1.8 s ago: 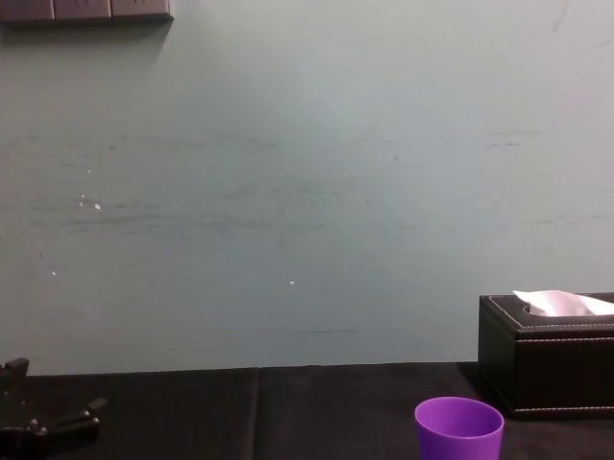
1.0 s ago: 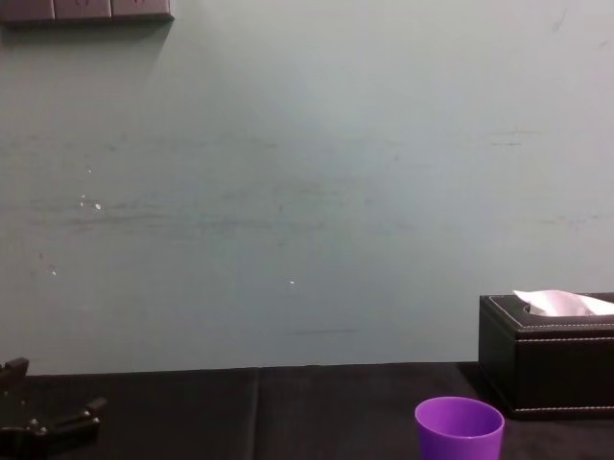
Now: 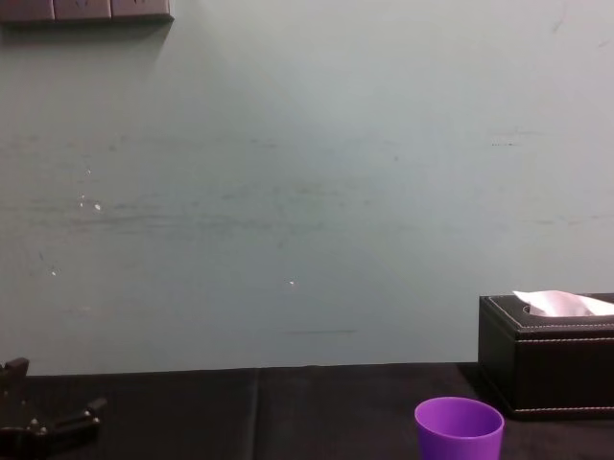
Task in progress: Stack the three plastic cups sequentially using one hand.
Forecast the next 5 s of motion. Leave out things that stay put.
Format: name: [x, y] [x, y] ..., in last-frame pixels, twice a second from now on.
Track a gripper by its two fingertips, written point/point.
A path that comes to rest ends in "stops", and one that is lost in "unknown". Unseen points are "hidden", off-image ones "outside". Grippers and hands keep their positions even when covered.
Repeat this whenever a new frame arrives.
lime green plastic cup: hidden [612, 414] [572, 399] [522, 379] [471, 360] [458, 370] [457, 389] [460, 440] stops
right gripper: outside outside outside outside [433, 351]/[470, 325] [430, 366]/[467, 339] [427, 378]/[468, 348] [424, 379]/[475, 343] [426, 375]/[478, 338] [481, 403]/[529, 356] [575, 448]/[600, 402]

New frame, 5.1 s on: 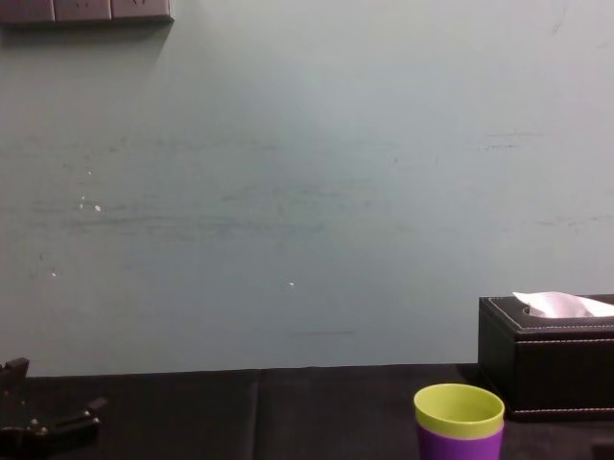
blue plastic cup: hidden hidden hidden hidden hidden hidden hidden hidden [500, 439] [491, 390] [482, 341]
right gripper: [595, 457]/[612, 412] outside outside outside outside outside outside outside [471, 437]/[505, 401] [462, 379]/[497, 349] [454, 321]/[488, 297]

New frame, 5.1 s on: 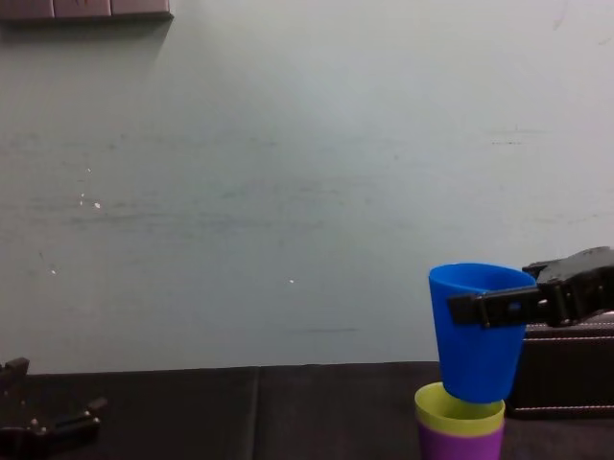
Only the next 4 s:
blue plastic cup: [481, 331] [470, 340] [466, 361] [466, 387] [459, 427] stops
right gripper: [452, 310]/[486, 287] [442, 320]/[476, 296] [439, 343]/[472, 317] [440, 363]/[475, 334] [436, 362]/[482, 328] [445, 354]/[493, 320] [510, 333]/[551, 301] [586, 319]/[612, 290] outside

